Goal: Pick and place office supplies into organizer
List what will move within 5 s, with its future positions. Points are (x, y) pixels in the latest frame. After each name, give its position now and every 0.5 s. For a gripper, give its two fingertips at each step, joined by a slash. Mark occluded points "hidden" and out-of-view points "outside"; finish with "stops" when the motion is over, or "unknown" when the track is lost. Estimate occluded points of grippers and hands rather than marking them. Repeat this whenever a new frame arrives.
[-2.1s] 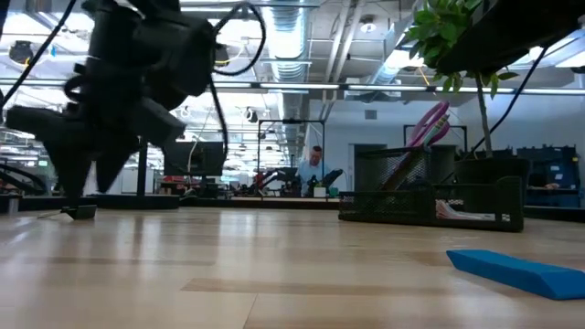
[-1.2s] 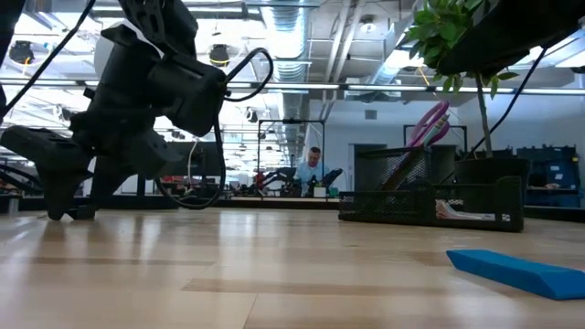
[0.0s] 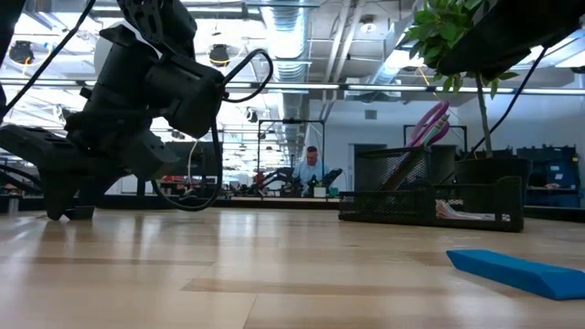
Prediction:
black binder clip: (72, 213) (72, 213) (76, 212) (98, 208) (121, 204) (183, 186) (342, 158) (380, 164) (375, 185) (377, 207) (375, 209)
robot's left gripper: (81, 212)/(56, 219) (83, 213)/(59, 220) (83, 213)/(59, 220) (84, 214)/(60, 220) (87, 215)/(68, 220) (186, 189)/(176, 194) (369, 127)/(375, 127) (381, 149)/(391, 152) (366, 167)/(378, 168) (364, 167)/(381, 168) (341, 151)/(353, 149)
robot's right gripper: (439, 75)/(438, 76) (439, 75)/(439, 76) (439, 75)/(439, 76) (439, 75)/(439, 76) (439, 75)/(439, 76) (458, 40)/(457, 41) outside outside outside outside (565, 11)/(564, 12)

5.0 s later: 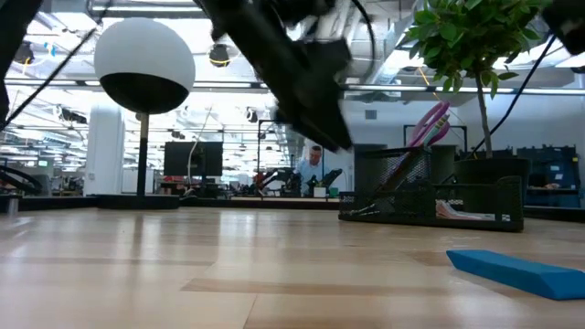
robot's left gripper: (341, 151)/(353, 149) (127, 103)/(117, 80) (25, 134)/(31, 144) outside outside outside outside outside outside outside outside
robot's right gripper: (565, 11)/(564, 12) (504, 70)/(503, 70) (493, 86)/(493, 86) (490, 94)/(489, 94) (446, 115)/(446, 115) stops

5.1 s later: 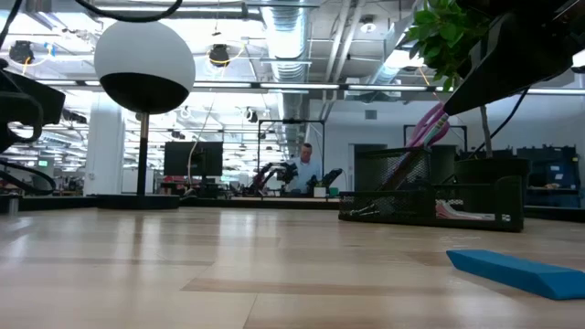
black binder clip: hidden hidden (274, 132) (349, 159) (392, 180) (386, 193) (380, 206) stops
robot's left gripper: outside (39, 202)/(59, 198) (290, 117)/(302, 107) (376, 145)/(388, 135) (385, 175)/(400, 171) (378, 183)/(400, 177) (377, 101)/(396, 86) outside outside outside outside
robot's right gripper: (444, 118)/(444, 118) (446, 115)/(445, 115) (557, 148)/(556, 148) (580, 154)/(579, 155) outside (570, 145)/(569, 145) outside (551, 172)/(538, 172) outside/(479, 235) outside/(445, 274) outside/(446, 302)

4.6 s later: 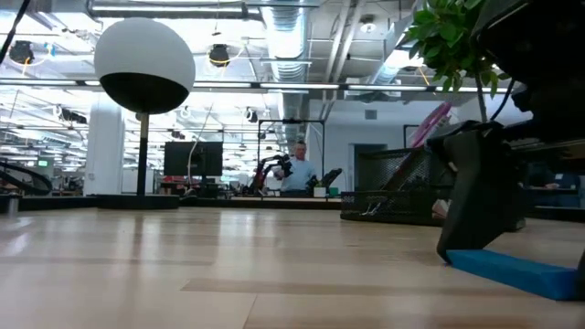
blue eraser: (519, 273) (519, 273) (514, 271) (526, 271) (514, 271) (505, 273) (504, 275) (507, 277) stops
robot's right gripper: outside/(440, 284) outside/(451, 305) (514, 327)/(465, 311) (519, 287)/(470, 271) (583, 281)/(505, 255) (497, 309)/(442, 275) outside/(508, 302) outside/(519, 267) (573, 190)/(441, 185) (550, 262)/(427, 226) (518, 270)/(402, 238)

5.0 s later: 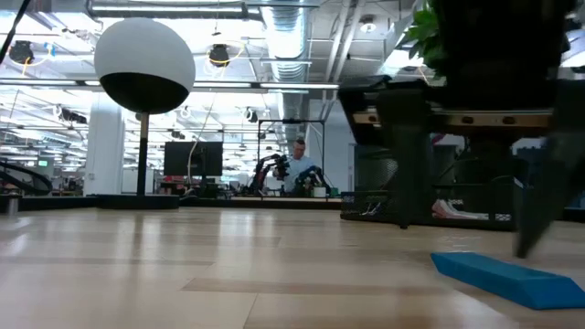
blue eraser: (509, 280) (509, 280) (510, 279) (510, 278) (512, 281) (507, 281) (494, 281) (470, 281) (476, 282) stops
robot's right gripper: (518, 270)/(402, 238) (515, 273)/(384, 227) (485, 282)/(363, 232) (528, 280)/(390, 230) outside/(402, 286) outside/(434, 310) outside outside outside outside outside

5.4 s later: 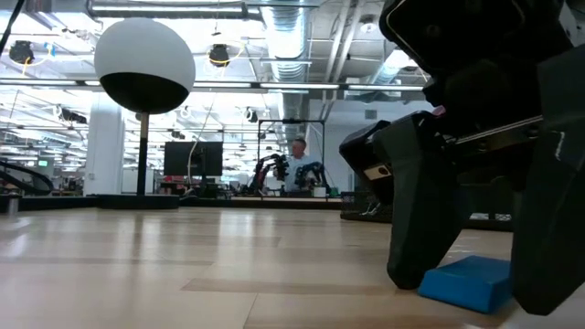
blue eraser: (476, 282) (512, 283) (506, 293) (506, 293) (506, 293) (501, 291) (497, 292) (489, 292) (468, 288) hidden hidden
robot's right gripper: outside (551, 247)/(451, 237) (464, 106)/(379, 120) outside/(433, 30) outside/(457, 178) (520, 290)/(420, 273) outside/(396, 325) outside outside outside/(387, 325) (355, 169)/(354, 168)

